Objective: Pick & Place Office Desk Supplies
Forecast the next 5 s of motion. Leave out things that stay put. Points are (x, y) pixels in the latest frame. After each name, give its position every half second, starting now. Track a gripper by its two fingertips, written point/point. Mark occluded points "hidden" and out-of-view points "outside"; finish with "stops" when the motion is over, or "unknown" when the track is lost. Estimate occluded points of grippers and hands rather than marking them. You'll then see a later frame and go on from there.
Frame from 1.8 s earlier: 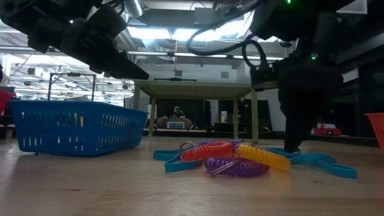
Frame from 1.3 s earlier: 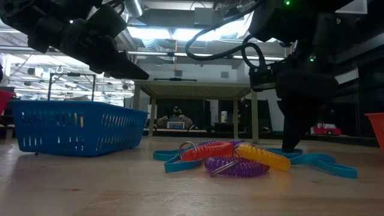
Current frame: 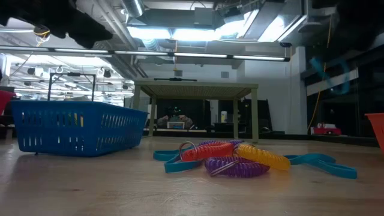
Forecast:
blue rubber band: (308, 159) (308, 159) (308, 159) (308, 159) (308, 159) (308, 159) (308, 159) (308, 159) (308, 159) (308, 159) (297, 133)
left gripper: (111, 37)/(112, 34) (103, 44)/(105, 41) (96, 65)/(97, 62) (94, 70)/(95, 67) stops
right gripper: (321, 62)/(325, 61) outside outside outside outside outside (294, 125)/(288, 121) (289, 123)/(282, 119) (280, 121)/(273, 116) (318, 156)/(301, 154) (295, 137)/(287, 132)

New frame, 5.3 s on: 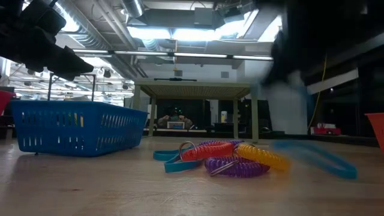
blue rubber band: (316, 158) (316, 166) (316, 166) (316, 166) (316, 166) (316, 166) (316, 166) (307, 151) (298, 136) (303, 115) (354, 73)
right gripper: (268, 86)/(263, 83) outside outside outside outside outside (309, 141)/(299, 131) (302, 132)/(294, 125) (295, 123)/(288, 119) (300, 107)/(295, 105) (353, 66)/(348, 64)

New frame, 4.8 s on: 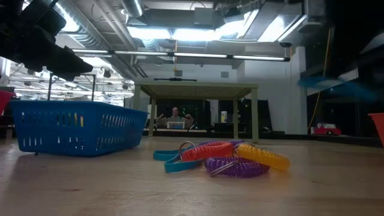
blue rubber band: (339, 88) (375, 53) hidden hidden hidden hidden hidden hidden hidden hidden hidden
left gripper: (92, 70)/(94, 67) (92, 69)/(93, 66) (94, 55)/(96, 52) (124, 59)/(126, 56) (154, 64)/(157, 61) (186, 106)/(195, 105) (197, 135)/(208, 135) (198, 144)/(208, 144) (200, 147)/(206, 146) (217, 131)/(221, 129) (245, 104)/(248, 101)
right gripper: (332, 80)/(328, 78) (380, 47)/(376, 46) outside outside outside outside outside outside outside outside outside

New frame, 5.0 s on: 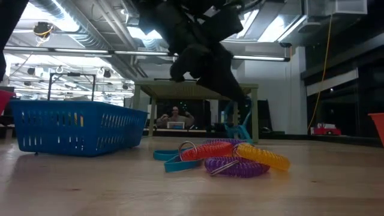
blue rubber band: (238, 114) (256, 86) (275, 64) (295, 41) (352, 38) hidden hidden hidden hidden hidden hidden
blue rubber band: (240, 136) (259, 118) (304, 151) (349, 183) stops
left gripper: (245, 104)/(248, 101) (263, 72)/(266, 70) (277, 57)/(279, 54) (290, 41)/(292, 38) (352, 31)/(354, 28) outside outside outside outside outside outside

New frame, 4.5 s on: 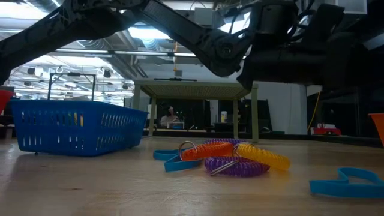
left gripper: outside outside outside (339, 68)/(335, 61) outside outside outside (146, 77)/(150, 73) (147, 59)/(150, 54) (132, 44)/(134, 40) (131, 46)/(133, 42)
right gripper: outside outside outside outside outside outside outside outside (317, 59)/(297, 56) (336, 144)/(308, 135) (360, 159)/(338, 153)

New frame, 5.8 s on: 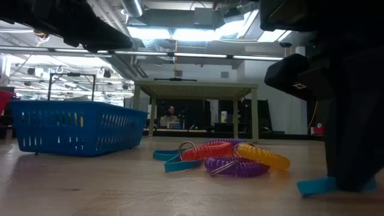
blue rubber band: (337, 184) (345, 118) (350, 79) hidden hidden hidden hidden hidden hidden hidden hidden
left gripper: (130, 47)/(133, 43) (130, 47)/(133, 43) (130, 47)/(133, 42) (130, 46)/(133, 42) (130, 46)/(133, 42) (131, 43)/(133, 39) (143, 53)/(146, 49) (163, 71)/(167, 67) (184, 89)/(188, 85) (183, 108)/(190, 104) (182, 128)/(192, 123)
right gripper: (349, 191)/(336, 183) (355, 120)/(346, 114) (359, 77)/(352, 73) outside outside outside outside outside outside outside outside

